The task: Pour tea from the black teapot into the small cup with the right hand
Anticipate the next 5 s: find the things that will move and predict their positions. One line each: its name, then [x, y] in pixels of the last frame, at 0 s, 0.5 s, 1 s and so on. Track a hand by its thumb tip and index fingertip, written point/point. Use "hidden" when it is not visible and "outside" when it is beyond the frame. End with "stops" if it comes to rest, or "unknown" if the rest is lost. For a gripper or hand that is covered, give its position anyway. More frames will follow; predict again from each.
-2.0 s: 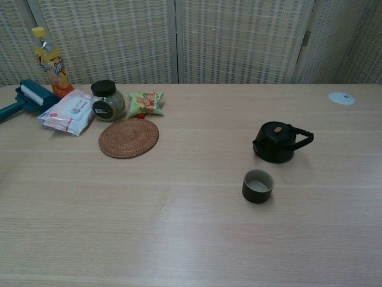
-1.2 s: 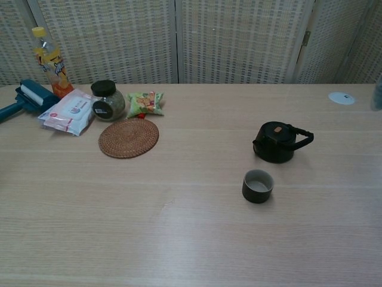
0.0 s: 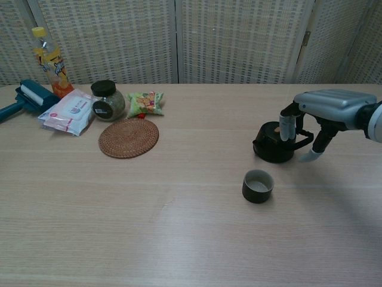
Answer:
black teapot: [278, 142] [278, 142] [278, 142] [278, 142] [278, 142] [278, 143] [278, 144] [279, 144] [282, 144] [293, 143] [299, 136]
right robot hand: [300, 160]/[284, 140] [300, 161]/[285, 141] [279, 158]/[284, 141] [280, 166]/[285, 147] [283, 172]/[288, 155] [288, 179]/[294, 161] [295, 177]/[303, 159] [292, 169]/[305, 151] [281, 158]/[302, 139] [275, 132]/[307, 116] [275, 118]/[311, 101]

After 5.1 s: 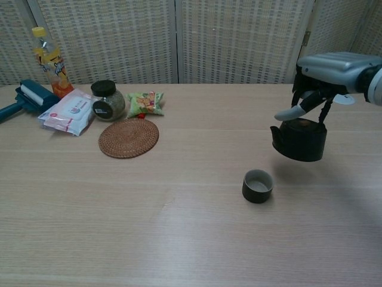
black teapot: [300, 135] [300, 131] [300, 133] [292, 135] [283, 142] [279, 147] [280, 148] [284, 144] [285, 143] [287, 145] [288, 144]
right robot hand: [275, 117]/[312, 99] [277, 106]/[313, 96] [275, 102]/[308, 97] [267, 104]/[299, 100] [257, 115]/[288, 109] [250, 127]/[281, 117] [249, 135]/[280, 121] [252, 133]/[283, 118] [251, 138]/[280, 122] [254, 145]/[281, 129] [254, 146]/[281, 131]

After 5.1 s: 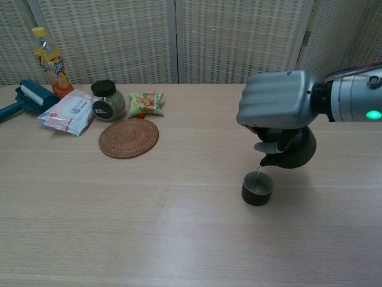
black teapot: [288, 144] [286, 145] [286, 138] [283, 131] [279, 134] [274, 138] [271, 141] [272, 144] stops
right robot hand: [254, 146]/[281, 131] [254, 139]/[283, 124] [259, 117]/[292, 107] [263, 104]/[297, 95] [261, 119]/[294, 100] [260, 128]/[288, 108] [259, 136]/[284, 115] [260, 141]/[282, 122] [261, 142]/[276, 127] [269, 134]/[266, 112] [295, 115]/[275, 79]

